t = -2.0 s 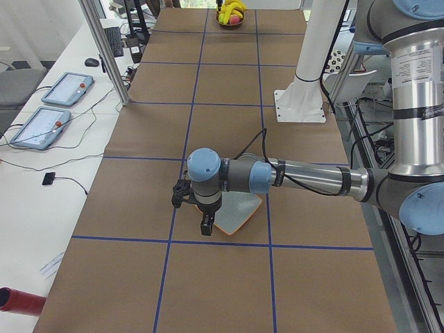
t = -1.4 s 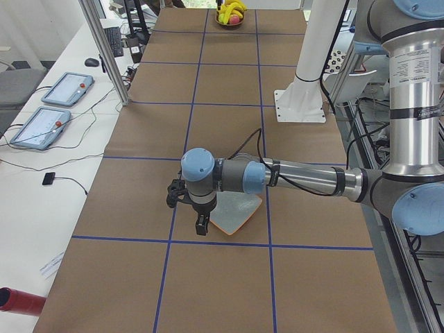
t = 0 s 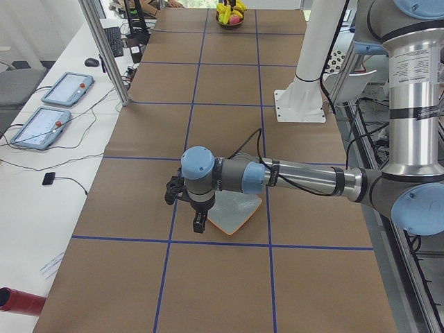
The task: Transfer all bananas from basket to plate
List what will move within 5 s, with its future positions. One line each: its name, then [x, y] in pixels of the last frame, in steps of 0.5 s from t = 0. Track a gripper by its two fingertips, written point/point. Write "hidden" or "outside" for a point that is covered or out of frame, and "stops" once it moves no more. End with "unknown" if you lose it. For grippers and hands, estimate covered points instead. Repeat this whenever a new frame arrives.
yellow banana: [227, 13] [227, 13] [223, 10] [217, 6] [203, 4] [194, 12] [187, 24] [191, 31] [197, 39] [202, 48] [204, 51]
robot's left gripper: [201, 229]/[208, 206] [202, 229]/[208, 206] [202, 230]/[208, 206] [200, 227]/[207, 204] [184, 213]/[195, 191] [153, 186]/[170, 170] [157, 148]/[171, 132] [176, 105]/[186, 89] [186, 79]/[192, 61] [193, 65]/[195, 46] [197, 62]/[197, 42]
robot's right gripper: [231, 13]/[225, 8] [232, 14]/[227, 10] [229, 13]/[227, 11] [220, 6]/[218, 4] [206, 4]/[205, 2] [193, 15]/[193, 13] [189, 26]/[188, 24] [190, 32]/[190, 30] [193, 42]/[193, 41] [200, 49]/[199, 50] [209, 56]/[209, 57]

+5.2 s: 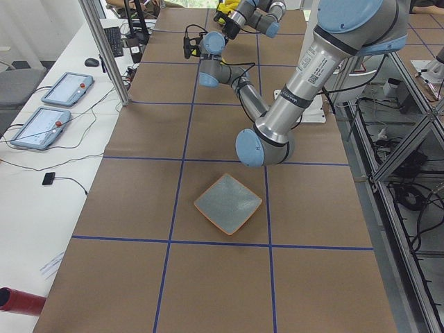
yellow banana: [203, 51] hidden hidden hidden [212, 62] [218, 105] [223, 148] [225, 171] [225, 188] [224, 197] [223, 198]
robot's left gripper: [201, 62]/[200, 43] [205, 60]/[205, 43] [205, 57]/[205, 48] [204, 56]/[204, 48] [208, 66]/[208, 58] [214, 103]/[215, 95] [215, 145]/[218, 137] [212, 180]/[216, 173] [211, 190]/[216, 183] [200, 182]/[213, 168] [189, 167]/[203, 151]
robot's right gripper: [212, 58]/[211, 58] [213, 58]/[212, 58] [214, 56]/[212, 57] [218, 52]/[215, 54] [210, 47]/[208, 47] [197, 35]/[198, 34] [197, 22]/[198, 18] [201, 14]/[200, 9] [205, 9]/[203, 4] [208, 5]/outside [218, 4]/outside

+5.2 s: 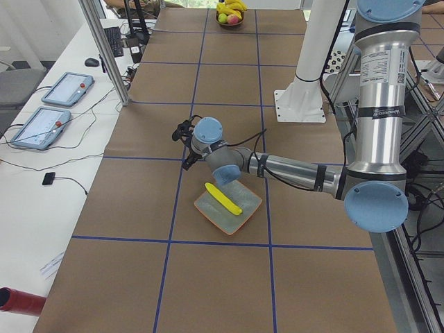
robot's left gripper: [188, 165]/[202, 150] [187, 163]/[201, 148] [188, 164]/[202, 149] [188, 164]/[202, 149] [188, 164]/[202, 149] [187, 164]/[201, 149] [187, 164]/[201, 149] [187, 165]/[201, 150] [187, 165]/[201, 150] [179, 151]/[193, 136] [177, 114]/[187, 97]
robot's right gripper: [223, 3]/outside outside outside [232, 1]/outside [231, 3]/outside [231, 5]/[232, 1] [230, 3]/[231, 1] outside outside outside [199, 4]/[201, 2]

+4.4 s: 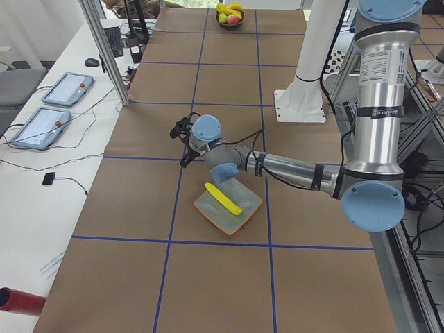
yellow banana: hidden hidden hidden [192, 24] [196, 32] [200, 42] [203, 45] [205, 50] [206, 63] [207, 76] [210, 107]
robot's left gripper: [182, 157]/[195, 141] [175, 122]/[186, 105] [187, 88]/[195, 70] [201, 67]/[208, 50] [207, 64]/[214, 47] [212, 63]/[219, 46] [214, 63]/[221, 46] [220, 61]/[225, 49] [224, 62]/[227, 55] [220, 83]/[223, 76] [221, 121]/[225, 115]
robot's right gripper: outside outside [193, 15]/[195, 15] [187, 24]/[189, 26] [193, 32]/[196, 34] [203, 46]/[205, 48] [206, 48]/[209, 50] [207, 48]/[209, 50] [201, 42]/[205, 46] [192, 30]/[198, 32] [194, 29]/[199, 25]

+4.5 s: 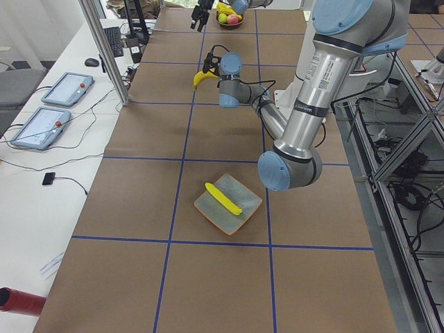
yellow banana: [223, 198] [223, 198] [223, 198] [223, 199] [224, 205] [225, 210] stops
yellow banana: [207, 77] [210, 109] [213, 141] [216, 169] [220, 178] [225, 187] [226, 191] stops
robot's left gripper: [220, 85]/[223, 78] [221, 124]/[226, 118] [224, 163]/[231, 158] [225, 197]/[233, 193] [222, 199]/[236, 193] [214, 182]/[231, 171] [199, 156]/[214, 142] [196, 151]/[210, 136] stops
robot's right gripper: [191, 30]/[198, 32] [194, 28]/[199, 24] [201, 17]/[202, 11] [207, 6]/outside [209, 3]/outside [211, 2]/outside outside [232, 5]/[230, 0] [239, 9]/[238, 4] stops

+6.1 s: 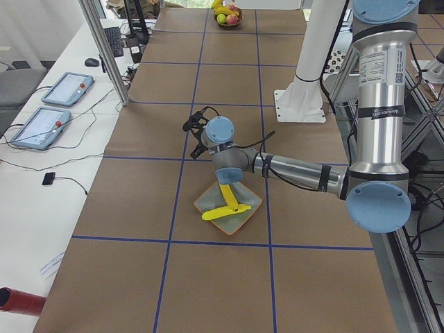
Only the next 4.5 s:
yellow banana: [219, 2] hidden hidden hidden [187, 2] [184, 9] [186, 21] [188, 32] [192, 38] [195, 44]
robot's left gripper: [196, 153]/[210, 138] [196, 153]/[210, 138] [194, 151]/[209, 136] [187, 130]/[200, 114] [192, 94]/[200, 76] [202, 67]/[206, 48] [202, 52]/[204, 32] [202, 50]/[202, 29] [199, 53]/[198, 33] [201, 55]/[199, 35]
robot's right gripper: outside outside outside outside [197, 3]/[198, 2] [194, 9]/[196, 10] [197, 21]/[198, 23] [204, 37]/[205, 38] [210, 47]/[210, 49] [214, 51]/[214, 53]

